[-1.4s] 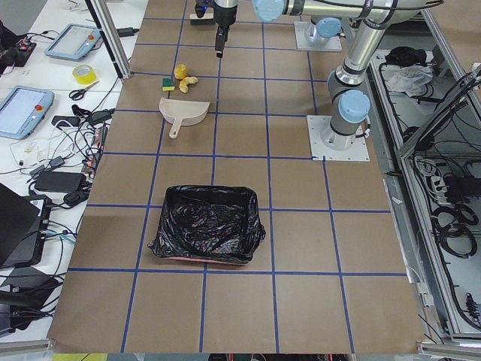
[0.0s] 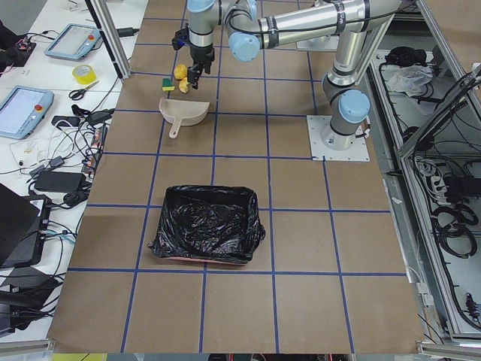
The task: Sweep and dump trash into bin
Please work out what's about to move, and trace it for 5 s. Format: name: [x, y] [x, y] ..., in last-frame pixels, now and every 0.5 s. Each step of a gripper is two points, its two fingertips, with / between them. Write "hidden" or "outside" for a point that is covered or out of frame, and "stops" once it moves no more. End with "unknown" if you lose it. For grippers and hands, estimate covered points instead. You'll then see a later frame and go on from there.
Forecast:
hand brush with black bristles: hidden hidden hidden [208, 17] [208, 17] [208, 17] [208, 16] [208, 16] [203, 15] [199, 25] [195, 38]
robot's left gripper: [195, 89]/[206, 75] [178, 108]/[197, 101] [169, 117]/[189, 116] [167, 122]/[186, 123] [170, 127]/[189, 127] [172, 129]/[190, 129] [175, 131]/[187, 130] [178, 131]/[185, 131] [179, 131]/[186, 131] [179, 131]/[186, 131] [178, 127]/[185, 126]
robot's right gripper: outside outside [221, 2]/outside [221, 13]/[218, 5] [224, 18]/[223, 9] [226, 18]/[225, 11] [227, 18]/[227, 12] [227, 17]/[227, 14] [222, 15]/[222, 12] [217, 26]/[217, 24] [215, 41]/[215, 38]

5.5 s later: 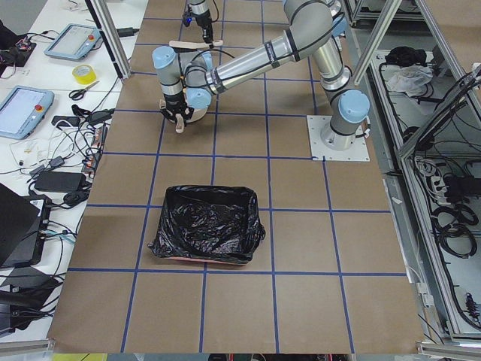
hand brush with black bristles: [192, 46] [193, 52] [195, 59] hidden hidden hidden hidden hidden hidden hidden [158, 67]
robot's right gripper: [212, 49]/[212, 46] [211, 56]/[212, 53] [212, 62]/[213, 59] [214, 72]/[215, 69] [214, 84]/[216, 81] [217, 96]/[219, 93] [223, 99]/[224, 96] [215, 84]/[217, 81] [201, 72]/[202, 69] [189, 71]/[189, 68] [183, 71]/[184, 68]

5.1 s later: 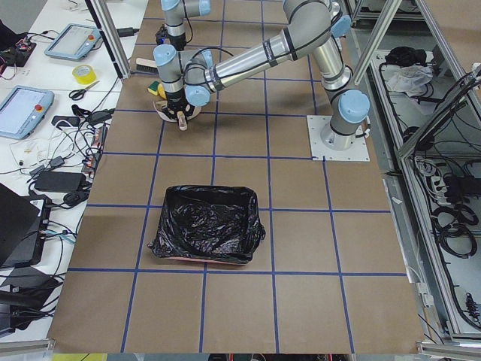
hand brush with black bristles: [158, 67] [155, 69] [152, 72] [151, 74] [154, 81] [164, 86] [176, 91] [188, 91] [200, 91] [201, 85] [194, 71]
green and yellow sponge: [155, 88] [155, 88] [155, 88] [155, 88] [152, 92] [154, 95] [157, 98] hidden hidden hidden hidden
yellow-orange potato-shaped item: [163, 89] [163, 89] [163, 89] [163, 89] [163, 89] [162, 93] [162, 97] [163, 100] [165, 104] stops
robot's right gripper: [183, 71]/[183, 68] [181, 73]/[181, 70] [176, 77]/[176, 74] [175, 81]/[175, 78] [179, 87]/[179, 84] [189, 95]/[189, 92] [201, 97]/[201, 93] [214, 99]/[215, 96] [223, 99]/[224, 95] [226, 92]/[227, 88] [225, 71]/[226, 67]

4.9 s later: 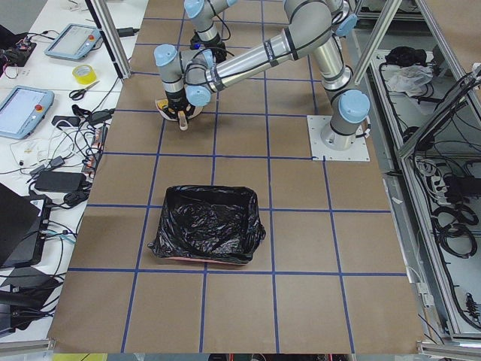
beige dustpan: [180, 108] [175, 109] [171, 110] [168, 116] [172, 134] [179, 155] [194, 183] [209, 210] [219, 229] stops
hand brush with black bristles: [194, 74] [194, 51] [195, 28] [196, 10] [197, 6] [200, 5] [203, 7] [207, 10] [209, 12] stops
green and yellow sponge: hidden hidden hidden hidden hidden [165, 146] [182, 171] [198, 197] [210, 214] hidden hidden
yellow-orange potato-shaped item: [165, 105] [161, 107] [157, 109] [155, 115] [157, 134] [164, 156] [181, 182] [197, 209] [209, 224] [212, 217] [215, 210]
robot's left gripper: [180, 124]/[187, 123] [179, 126]/[186, 124] [178, 127]/[185, 125] [174, 135]/[181, 132] [178, 152]/[186, 149] [190, 187]/[200, 184] [202, 234]/[214, 232] [199, 266]/[211, 267] [191, 257]/[202, 258] [189, 257]/[200, 258] [192, 255]/[204, 256]
robot's right gripper: [225, 74]/[226, 70] [221, 55]/[222, 51] [218, 34]/[218, 30] [217, 15]/[217, 11] [213, 11]/[214, 9] [220, 11]/[221, 9] [226, 11]/[226, 9] [227, 13]/[228, 11] [228, 15]/[228, 13] stops

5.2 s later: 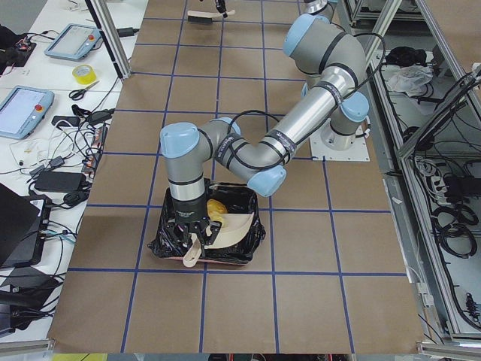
beige dustpan: [217, 232] [210, 231] [208, 229] [207, 226] [196, 193] [185, 159] [174, 125] [173, 112] [175, 104] [181, 106] [188, 107]
pale curved croissant piece: [215, 218] [205, 221] [202, 216] [198, 211] stops
robot's left gripper: [193, 254]/[204, 255] [183, 250]/[195, 251] [184, 240]/[196, 241] [186, 236]/[198, 237] [178, 226]/[190, 227] [165, 181]/[175, 182] [159, 143]/[168, 143] [169, 124]/[176, 123] [173, 124]/[180, 123] [172, 121]/[179, 121] [175, 124]/[182, 124]
robot's right gripper: [226, 18]/[226, 16] [222, 18]/[223, 11] [215, 1]/outside outside outside outside outside outside stops

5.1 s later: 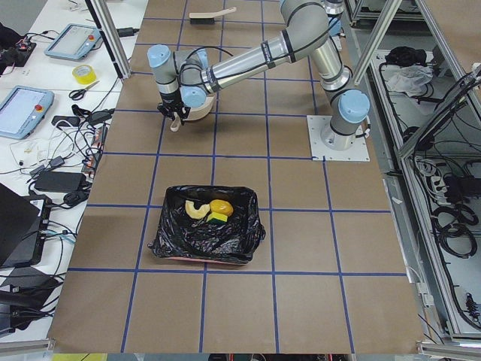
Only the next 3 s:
robot's left gripper: [176, 124]/[183, 124] [173, 122]/[185, 123] [170, 102]/[187, 101] [181, 72]/[199, 66] [206, 57]/[219, 47] [225, 62]/[234, 51] [228, 63]/[232, 49]

